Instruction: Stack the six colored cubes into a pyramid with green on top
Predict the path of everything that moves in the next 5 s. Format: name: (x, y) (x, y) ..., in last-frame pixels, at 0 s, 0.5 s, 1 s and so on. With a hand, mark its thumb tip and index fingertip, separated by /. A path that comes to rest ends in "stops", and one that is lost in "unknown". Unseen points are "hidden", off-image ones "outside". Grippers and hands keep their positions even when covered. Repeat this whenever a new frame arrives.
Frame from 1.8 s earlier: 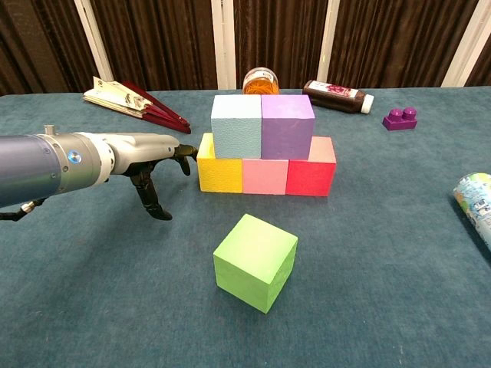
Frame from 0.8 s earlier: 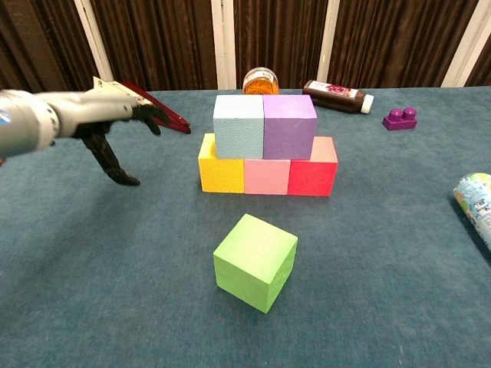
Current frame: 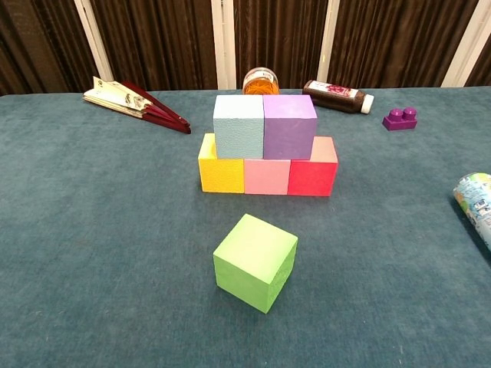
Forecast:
right robot hand: outside (486, 229)/(455, 134) (367, 265)/(338, 166) (330, 258)/(303, 169) (292, 258)/(268, 176) (282, 280)/(228, 198) (308, 271)/(239, 197) (322, 269)/(243, 200) (312, 276)/(231, 211) (293, 278)/(215, 222) (282, 275)/(213, 228)

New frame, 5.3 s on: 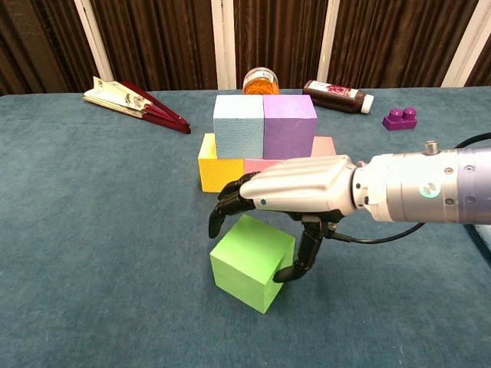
green cube: (252, 263) (252, 258) (268, 242) (378, 189) (440, 110) (404, 62) (340, 42) (287, 34) (272, 50) (265, 57) (262, 64)
right robot hand: (277, 278)/(213, 235) (276, 271)/(223, 235) (291, 255)/(237, 217) (401, 192)/(349, 156) (461, 108)/(414, 77) (411, 58)/(383, 32) (335, 36)/(325, 14) (277, 25)/(283, 8) (262, 45)/(272, 27) (255, 52)/(267, 33) (252, 61)/(264, 40)

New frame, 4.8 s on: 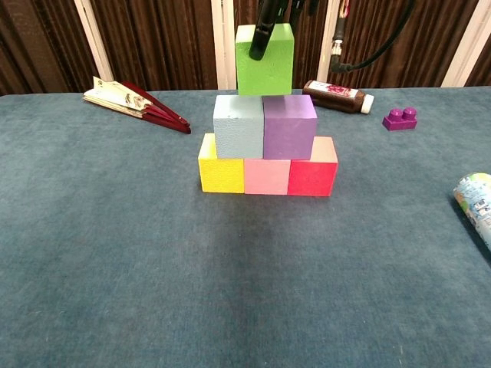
green cube: (265, 60) (258, 71) (252, 75) (253, 77) (257, 77) (259, 77) (261, 78) (261, 80) (261, 80) (256, 80) (255, 82)
right robot hand: (255, 56)/(267, 36) (248, 67)/(259, 46) (243, 71)/(255, 49) (244, 73)/(255, 51) (248, 73)/(257, 51) (250, 73)/(257, 51) (251, 74)/(258, 51) (253, 75)/(258, 52) (253, 74)/(256, 51) (253, 69)/(251, 46) (255, 67)/(249, 41)

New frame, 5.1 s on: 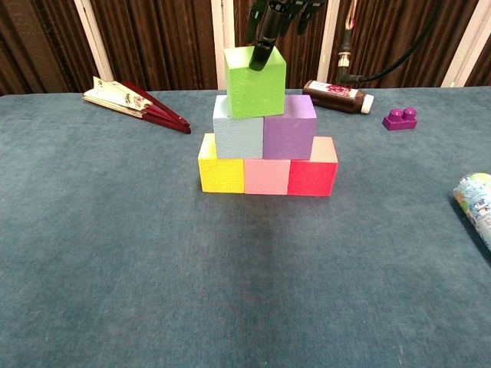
green cube: (255, 82) (255, 82) (255, 82) (254, 82) (252, 79) (260, 74) (255, 67) (244, 73) (246, 73) (253, 76) (258, 77)
right robot hand: (255, 67)/(249, 41) (259, 67)/(252, 40) (258, 75)/(252, 46) (256, 79)/(252, 51) (252, 76)/(252, 51) (259, 70)/(259, 44) (253, 64)/(259, 39) (242, 69)/(251, 44) (244, 69)/(253, 45) (251, 72)/(258, 48) (256, 72)/(263, 48)

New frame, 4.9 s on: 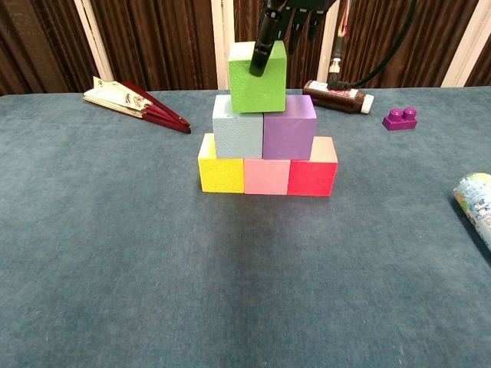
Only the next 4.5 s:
right robot hand: (255, 72)/(262, 48) (258, 73)/(264, 49) (261, 74)/(267, 51) (264, 74)/(269, 51) (263, 76)/(269, 52) (263, 76)/(268, 52) (262, 75)/(265, 48) (260, 72)/(260, 39) (274, 39)/(281, 5) outside

